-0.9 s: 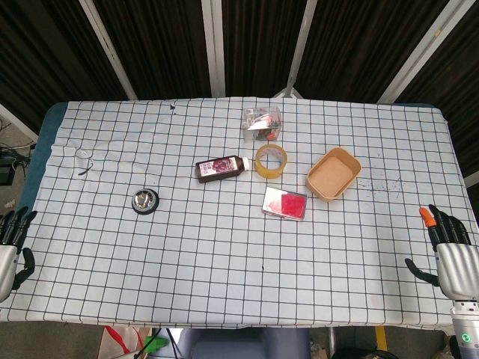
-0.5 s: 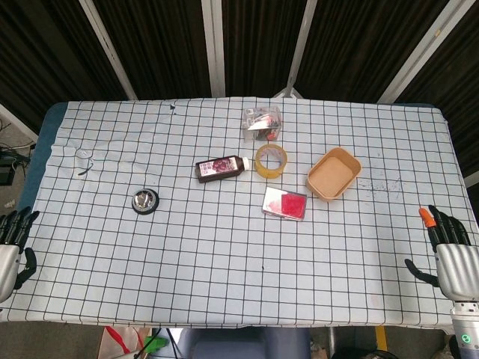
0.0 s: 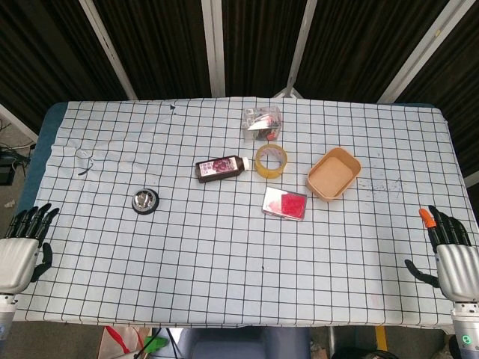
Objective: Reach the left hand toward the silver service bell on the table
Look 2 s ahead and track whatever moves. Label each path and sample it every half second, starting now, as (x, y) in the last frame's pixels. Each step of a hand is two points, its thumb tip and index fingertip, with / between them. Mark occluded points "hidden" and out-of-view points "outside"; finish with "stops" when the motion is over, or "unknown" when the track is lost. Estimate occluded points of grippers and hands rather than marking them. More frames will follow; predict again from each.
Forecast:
left robot hand: (46, 244)/(58, 209) (91, 215)/(104, 185) (125, 203)/(137, 177) (145, 205)/(157, 182) (148, 208)/(160, 185)

